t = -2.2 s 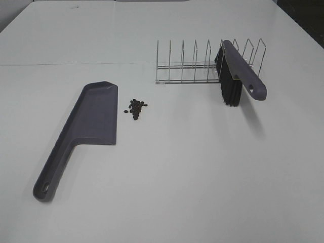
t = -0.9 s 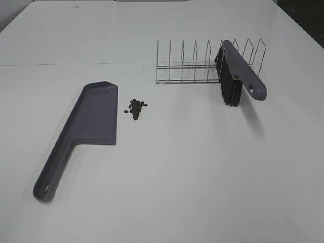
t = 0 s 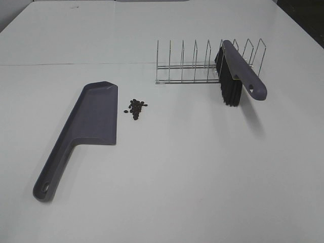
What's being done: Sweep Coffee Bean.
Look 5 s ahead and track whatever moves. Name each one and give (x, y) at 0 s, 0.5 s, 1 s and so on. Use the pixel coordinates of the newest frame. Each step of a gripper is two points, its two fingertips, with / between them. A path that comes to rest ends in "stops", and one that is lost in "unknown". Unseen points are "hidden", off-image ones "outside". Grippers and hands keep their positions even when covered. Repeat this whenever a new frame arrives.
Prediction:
left gripper: outside outside outside outside outside outside outside outside (2, 152)/(42, 147) (18, 162)/(56, 158) (32, 169)/(68, 168)

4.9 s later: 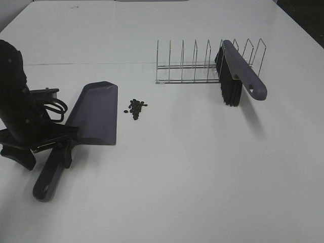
purple-grey dustpan: (83, 132) (81, 131) (78, 126) (77, 119) (76, 117) (75, 114) stops
left gripper: (31, 170)/(67, 168) (38, 167)/(66, 166) (43, 159)/(62, 160) (42, 152)/(61, 153) (41, 150)/(60, 151) (39, 148)/(58, 149) (38, 147)/(57, 149) stops
right gripper: outside outside outside outside outside outside outside outside outside (227, 42)/(255, 38) (226, 50)/(250, 47)

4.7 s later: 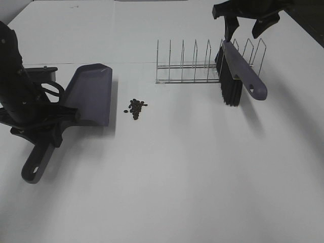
purple-grey dustpan: (74, 112) (74, 112) (74, 112) (74, 112) (74, 112) (73, 113) (74, 115) (84, 128) (89, 133) stops
purple-grey brush with black bristles: (238, 73) (238, 73) (238, 73) (238, 73) (241, 64) (244, 40) (238, 12) (218, 51) (208, 94) (189, 115) (152, 120)
left gripper: (38, 145)/(57, 147) (38, 145)/(58, 147) (38, 145)/(58, 147) (38, 145)/(58, 147) (39, 145)/(58, 147) (37, 145)/(56, 147) (38, 146)/(57, 148) (49, 159)/(67, 161) (53, 165)/(72, 167) stops
right gripper: (227, 42)/(255, 38) (225, 54)/(248, 51) (223, 62)/(243, 61) (226, 70)/(242, 68) (228, 61)/(245, 59) (232, 37)/(249, 34) outside (190, 68)/(208, 64) (188, 90)/(204, 85) (172, 112)/(186, 106) (139, 119)/(154, 113)

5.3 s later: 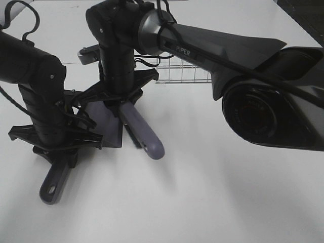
purple-grey brush with black bristles: (131, 120) (128, 97) (150, 52) (202, 50) (258, 68) (267, 88) (257, 85) (251, 81) (244, 76) (243, 71) (241, 71)
right gripper: (116, 116)/(132, 111) (113, 93)/(130, 88) (129, 45)/(146, 39) (178, 45)/(196, 39) (236, 66)/(256, 62) (248, 89)/(267, 85) (241, 87)/(259, 84) (237, 83)/(254, 80) (233, 75)/(249, 73) (232, 68)/(249, 66) (231, 58)/(253, 56)

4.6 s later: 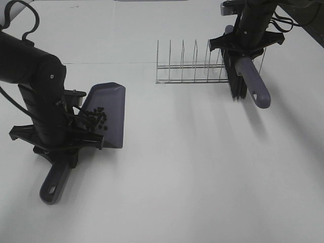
purple-grey dustpan: (90, 134) (90, 134) (90, 134) (91, 131) (94, 123) (106, 122) (114, 125) (117, 131) stops
purple-grey brush with black bristles: (243, 70) (241, 72) (239, 74) stops
pile of coffee beans: (95, 118) (95, 118) (95, 118) (96, 116) (99, 109) (111, 107) (118, 111) (121, 118) (120, 119) stops
left gripper: (54, 166)/(72, 168) (54, 166)/(72, 168) (54, 166)/(72, 168) (56, 163)/(74, 165) (60, 157)/(79, 158) (74, 156)/(93, 157) (82, 159)/(100, 161) (85, 164)/(103, 166) outside outside outside
right gripper: (232, 67)/(249, 65) (231, 56)/(254, 54) (230, 46)/(259, 44) (234, 37)/(267, 35) (246, 32)/(283, 30) (301, 104)/(317, 102) outside outside outside outside outside

